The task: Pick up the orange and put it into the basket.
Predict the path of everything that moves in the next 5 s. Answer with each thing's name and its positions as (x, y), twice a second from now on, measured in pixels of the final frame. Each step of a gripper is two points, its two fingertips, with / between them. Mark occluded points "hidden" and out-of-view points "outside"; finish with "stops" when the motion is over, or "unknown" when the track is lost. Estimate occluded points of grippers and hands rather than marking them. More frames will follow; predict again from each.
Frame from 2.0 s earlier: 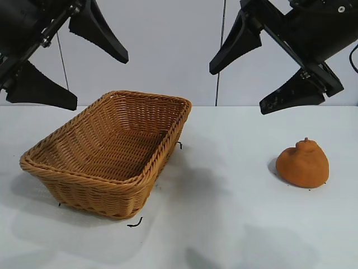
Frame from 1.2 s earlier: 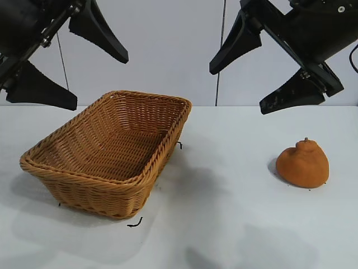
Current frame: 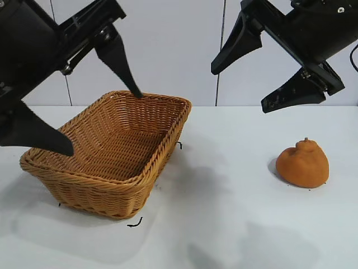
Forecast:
brown wicker basket: (107, 154) (107, 154) (107, 154) (107, 154) (107, 154) (107, 154) (107, 154) (119, 151) (135, 147) (143, 121) (147, 133)
robot's left gripper: (82, 153)/(128, 118) (27, 152)/(71, 117) (8, 154)/(52, 118) (10, 153)/(53, 117) (33, 173)/(74, 144) (44, 211)/(82, 183) (59, 223)/(92, 193) (68, 215)/(82, 203) (76, 199)/(81, 195) (74, 148)/(78, 145) (70, 145)/(76, 143)

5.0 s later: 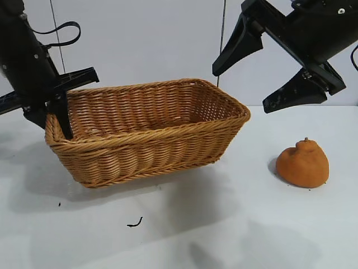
brown wicker basket: (147, 132) (150, 143) (152, 156) (154, 165) stops
robot's left gripper: (68, 146)/(74, 144) (76, 149)/(81, 148) (83, 169)/(88, 168) (74, 174)/(102, 168) (65, 114)/(101, 108) outside/(33, 77) outside outside stops
robot's right gripper: (232, 81)/(265, 106) (232, 81)/(265, 106) (232, 81)/(265, 106) (232, 81)/(265, 106) (232, 81)/(265, 106) (232, 81)/(265, 106) (233, 82)/(265, 107) (233, 82)/(265, 107) (233, 82)/(265, 107) (233, 82)/(265, 107) (252, 70)/(288, 86)

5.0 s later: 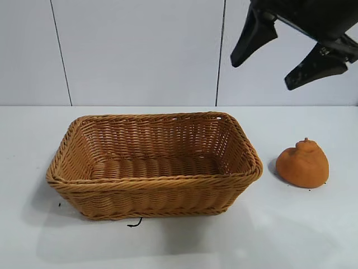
orange with knobby top: (303, 164) (303, 164) (303, 164) (305, 159) (306, 78) (227, 66) (153, 100) (152, 149) (150, 163) stops
robot's right gripper: (252, 70)/(288, 86) (305, 105)/(344, 111) (302, 168)/(339, 174) (322, 168)/(325, 168) (321, 84)/(323, 84) (235, 69)/(237, 69) (162, 100)/(164, 100) (163, 151)/(167, 150) (147, 124)/(182, 119) (210, 56)/(242, 52) (319, 50)/(354, 52)

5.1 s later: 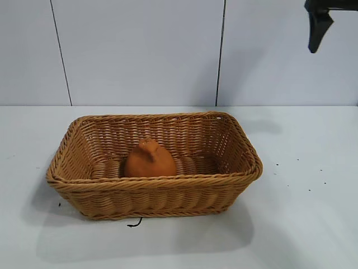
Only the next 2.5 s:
robot's right gripper: (332, 53)/outside outside outside stops

